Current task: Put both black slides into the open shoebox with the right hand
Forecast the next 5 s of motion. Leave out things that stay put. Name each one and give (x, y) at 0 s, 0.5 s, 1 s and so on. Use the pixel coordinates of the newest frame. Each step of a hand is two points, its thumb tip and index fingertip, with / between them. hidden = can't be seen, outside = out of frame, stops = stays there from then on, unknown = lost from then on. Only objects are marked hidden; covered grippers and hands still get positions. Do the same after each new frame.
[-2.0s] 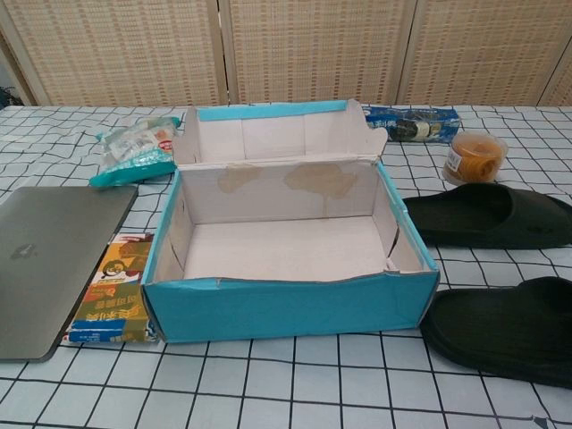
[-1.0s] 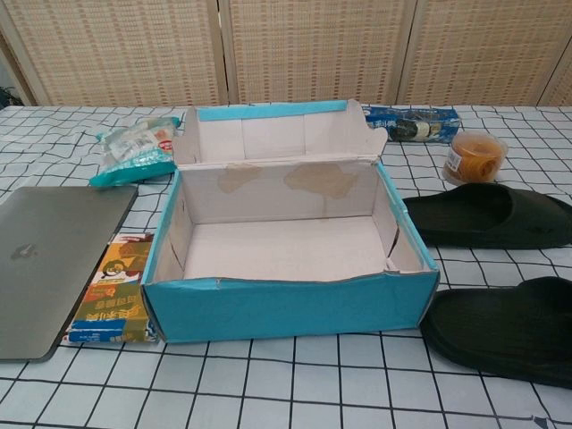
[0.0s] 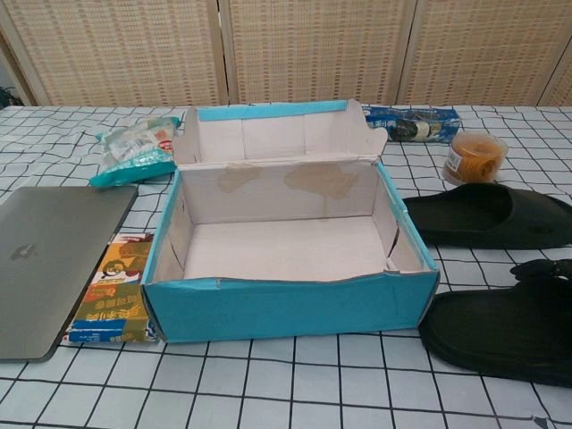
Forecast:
black slide: (535, 334) (537, 329) (544, 304) (536, 246) (429, 217) (317, 228) (328, 251) (313, 248) (318, 252) stops
turquoise shoebox: (288, 229) (288, 229) (288, 229) (288, 229) (288, 229) (291, 229) (303, 228) (309, 227) (314, 225) stops
right robot hand: (570, 367)/(516, 277) (558, 366)/(504, 277) (566, 346)/(525, 267) (556, 301)/(535, 208) (455, 271)/(404, 173) (317, 275)/(287, 195) (329, 289)/(298, 225) (320, 284)/(287, 214) (333, 265)/(300, 164) (405, 206)/(372, 111) (542, 226)/(485, 138)

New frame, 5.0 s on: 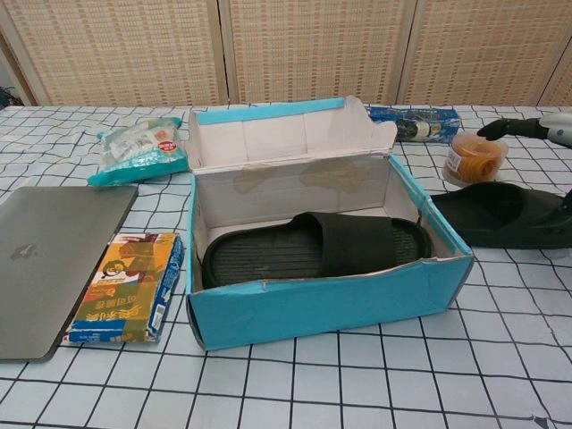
black slide: (318, 251) (318, 251) (318, 251) (318, 251) (318, 251) (318, 251) (321, 257) (334, 274) (340, 279) (354, 286) (358, 285)
black slide: (505, 217) (505, 217) (511, 217) (525, 189) (486, 109) (326, 139) (295, 181) (313, 205) (319, 216) (332, 219) (333, 216)
turquoise shoebox: (315, 225) (315, 225) (315, 225) (315, 225) (315, 225) (314, 225) (317, 228) (329, 234) (334, 236) (352, 239) (355, 240)
right robot hand: (542, 226)/(485, 138) (524, 251)/(487, 178) (527, 249)/(487, 187) (550, 222)/(511, 160) (525, 149)/(492, 70) (361, 179)/(326, 102) (322, 218)/(286, 150) (336, 242)/(304, 180) (344, 251)/(313, 192) (359, 253)/(328, 197) (367, 244)/(336, 169)

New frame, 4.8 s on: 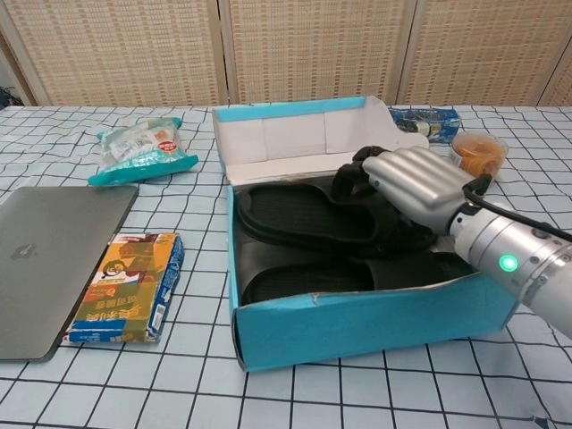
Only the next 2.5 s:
black slide: (339, 218) (325, 214) (325, 214) (328, 218) (333, 220) (341, 217)
turquoise shoebox: (361, 239) (345, 241) (345, 241) (347, 242) (351, 242) (359, 240)
right robot hand: (366, 252)/(334, 197) (368, 231)/(338, 127) (316, 173)/(306, 147) (292, 218)/(284, 207) (273, 250)/(267, 251) (276, 233)/(270, 237)

